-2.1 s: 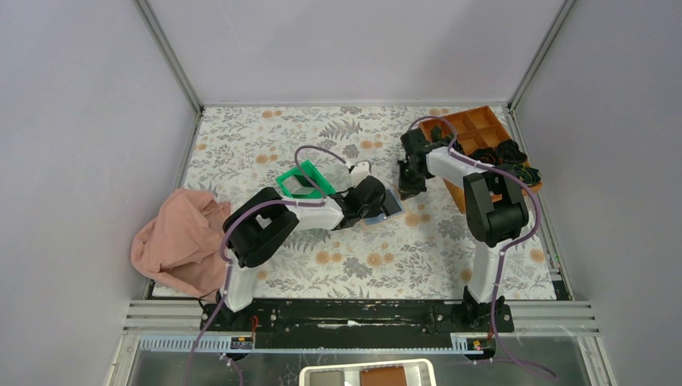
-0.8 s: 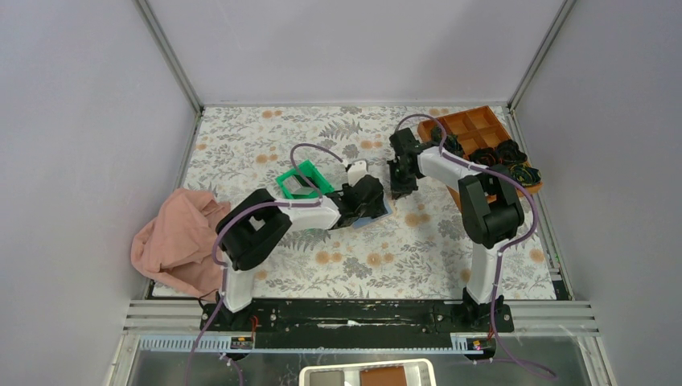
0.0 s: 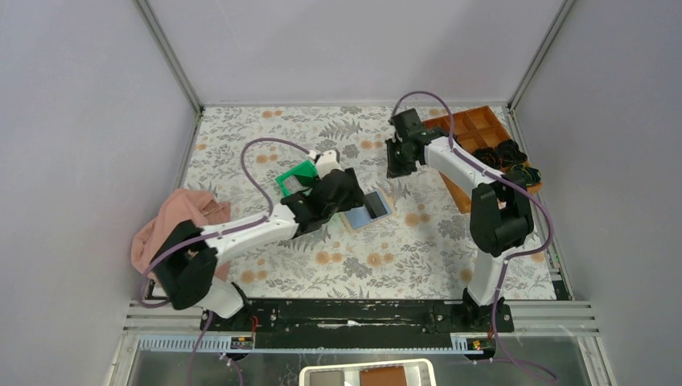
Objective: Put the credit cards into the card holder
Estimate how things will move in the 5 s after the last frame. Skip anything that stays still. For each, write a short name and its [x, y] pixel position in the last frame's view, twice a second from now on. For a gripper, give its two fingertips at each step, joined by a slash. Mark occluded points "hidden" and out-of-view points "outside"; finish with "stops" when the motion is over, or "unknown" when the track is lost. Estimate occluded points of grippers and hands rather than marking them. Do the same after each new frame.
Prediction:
robot's left gripper: [342, 195]/[360, 192] [294, 184]/[317, 174] [297, 179]/[317, 172] [355, 209]/[355, 209] [360, 217]/[360, 217] [355, 217]/[355, 217] [354, 217]/[354, 217] [353, 217]/[354, 217] [344, 204]/[366, 205] [314, 195]/[339, 191] [293, 207]/[319, 199]
robot's right gripper: [388, 176]/[391, 176] [344, 145]/[369, 140] [348, 137]/[348, 137] [369, 198]/[369, 198] [368, 205]/[368, 205] [363, 208]/[363, 208] [366, 205]/[366, 205] [367, 204]/[367, 204] [354, 195]/[357, 194] [322, 170]/[326, 167] [303, 182]/[309, 179]

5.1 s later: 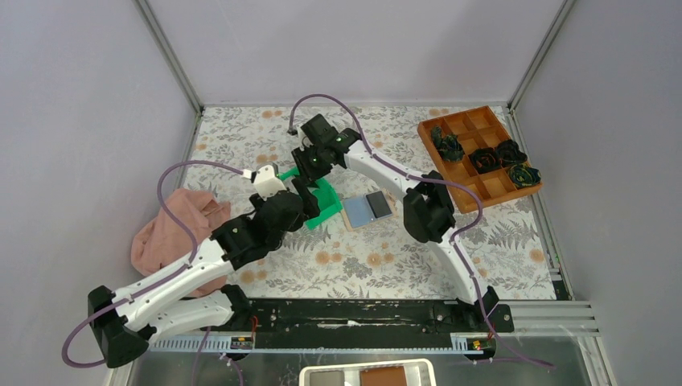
robot's right gripper: [303, 183]/[309, 179] [299, 185]/[308, 180] [298, 185]/[303, 182] [298, 184]/[300, 183] [297, 185]/[300, 183] [298, 183]/[301, 182] [304, 177]/[306, 176] [297, 184]/[306, 178] [290, 185]/[300, 179] [292, 187]/[297, 183] [291, 184]/[294, 183]

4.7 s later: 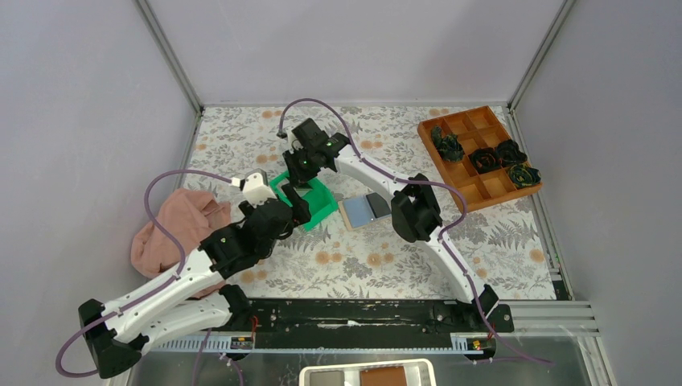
robot's right gripper: [292, 185]/[295, 184] [292, 184]/[294, 183] [293, 183]/[296, 181] [295, 180]/[296, 179] [294, 176]/[294, 176] [294, 178]/[295, 178] [293, 181]/[294, 181] [295, 181]/[296, 181] [297, 180]/[297, 179] [305, 178]/[305, 178] [306, 179]/[306, 179]

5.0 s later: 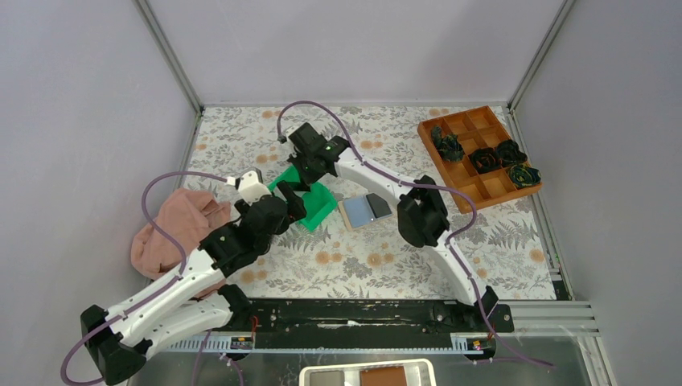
black credit card: [300, 186] [323, 174] [353, 204] [353, 216] [343, 216] [339, 221] [341, 219] [333, 197] [340, 195] [343, 192] [347, 190]
robot's left gripper: [273, 211]/[301, 200] [279, 198]/[305, 190] [322, 190]/[344, 195] [331, 200]/[348, 210] [333, 209]/[344, 217] [337, 213]/[337, 213] [336, 211]/[336, 211] [327, 192]/[327, 192] [333, 191]/[333, 191] stops
robot's right gripper: [307, 179]/[307, 179] [329, 173]/[329, 173] [363, 202]/[363, 202] [363, 213]/[363, 213] [355, 211]/[355, 211] [352, 215]/[352, 215] [353, 200]/[355, 201] [360, 198]/[363, 199] [356, 192]/[358, 193] [352, 189]/[354, 191] [348, 188]/[348, 188]

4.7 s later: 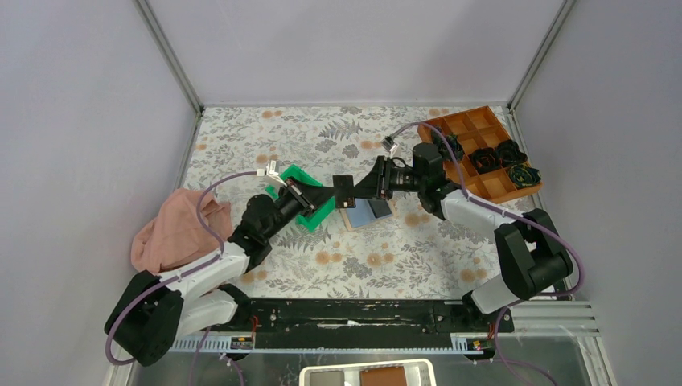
black credit card: [343, 191] [350, 189] [357, 188] [367, 196] [374, 204] stops
robot's left gripper: [337, 188]/[337, 188] [334, 191]/[336, 188] [326, 207]/[334, 201] [347, 219]/[350, 219] [345, 221]/[345, 221] stops
robot's right gripper: [349, 192]/[351, 193] [348, 188]/[348, 188] [362, 187]/[362, 187] [376, 202]/[376, 202] [377, 202]/[377, 202] [375, 203]/[375, 203] [373, 201]/[373, 201] [371, 201]/[371, 201] [374, 199]/[374, 199] [374, 199]/[374, 199] [374, 205]/[374, 205]

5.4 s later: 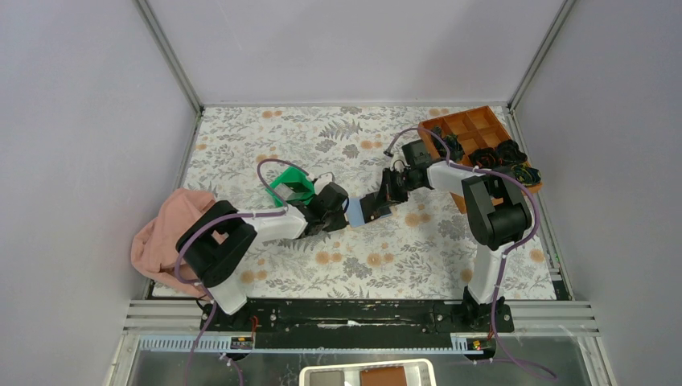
black credit card: [371, 207] [369, 207] [370, 205] [371, 203] [372, 201] [374, 199] [376, 196] [378, 193] [377, 196] stops
robot's right gripper: [374, 207]/[374, 207] [373, 209]/[373, 209] [374, 203]/[374, 203] [376, 201]/[376, 201] [377, 199]/[377, 199] [379, 197]/[379, 197] [382, 194]/[382, 194] [382, 191]/[382, 191] [379, 198]/[379, 198] stops

